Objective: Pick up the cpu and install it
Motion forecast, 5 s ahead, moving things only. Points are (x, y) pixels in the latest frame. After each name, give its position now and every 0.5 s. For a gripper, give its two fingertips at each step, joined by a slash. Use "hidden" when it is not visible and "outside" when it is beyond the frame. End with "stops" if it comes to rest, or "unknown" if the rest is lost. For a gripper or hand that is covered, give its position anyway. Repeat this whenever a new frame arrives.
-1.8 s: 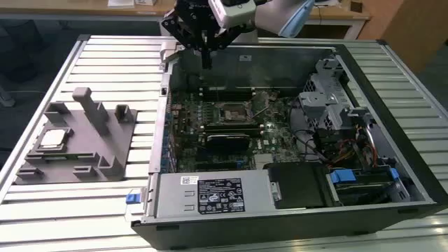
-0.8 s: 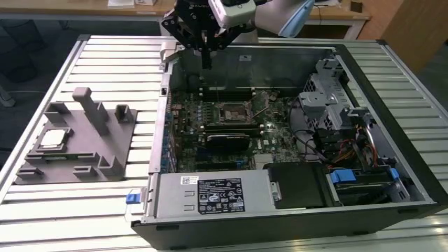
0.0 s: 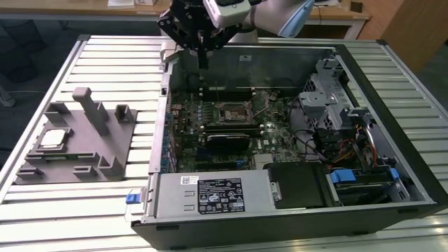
gripper: (204, 74)/(204, 74) (200, 74)/(200, 74) (197, 74)/(196, 74) (194, 74)/(194, 74) (192, 74)/(192, 74) (190, 74)/(190, 74) (188, 74)/(188, 74) (186, 74)/(185, 74) (184, 74)/(183, 74) (181, 74)/(181, 74) (178, 74)/(178, 74)

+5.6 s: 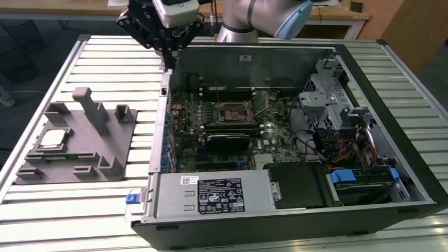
gripper: (174, 74)/(174, 74) (171, 74)/(170, 74) (167, 74)/(167, 74) (163, 74)/(162, 74) (159, 74)/(159, 74) (154, 74)/(154, 74) (150, 74)/(150, 74) (147, 74)/(147, 74) (145, 75)/(145, 75) (143, 75)/(143, 75) (140, 75)/(140, 75)

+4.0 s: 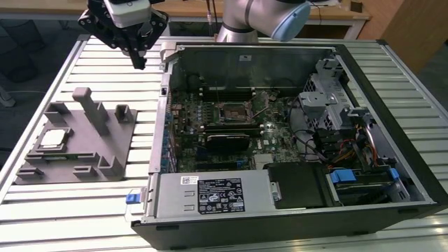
gripper: (145, 75)/(145, 75) (143, 75)/(143, 75) (140, 75)/(140, 75) (137, 75)/(137, 75) (134, 75)/(134, 75) (130, 75)/(130, 75) (127, 75)/(126, 75) (123, 75)/(123, 75) (120, 75)/(120, 75) (117, 75)/(116, 75) (112, 75)/(112, 75)

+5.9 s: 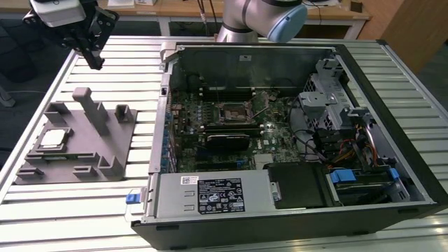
gripper: (104, 75)/(104, 75) (98, 76)/(98, 76) (91, 77)/(91, 77) (85, 78)/(85, 78) (81, 81)/(80, 81) (76, 84)/(75, 84) (72, 87)/(72, 87) (67, 90)/(66, 90) (62, 92)/(62, 92) (56, 94)/(56, 94) (49, 96)/(49, 96)

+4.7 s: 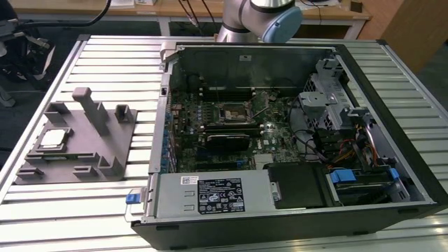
gripper: (53, 95)/(53, 95) (48, 97)/(47, 97) (46, 101)/(46, 101) stops

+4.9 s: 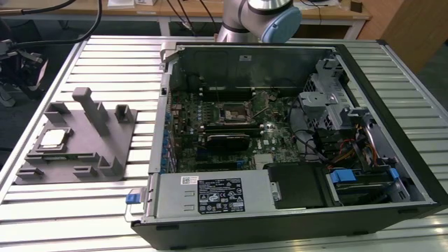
gripper: (48, 103)/(47, 103) (48, 104)/(48, 104) (49, 105)/(48, 105) (49, 106)/(49, 106) (50, 107)/(49, 107) (50, 108)/(50, 108) (51, 109)/(50, 109) (51, 109)/(51, 109) stops

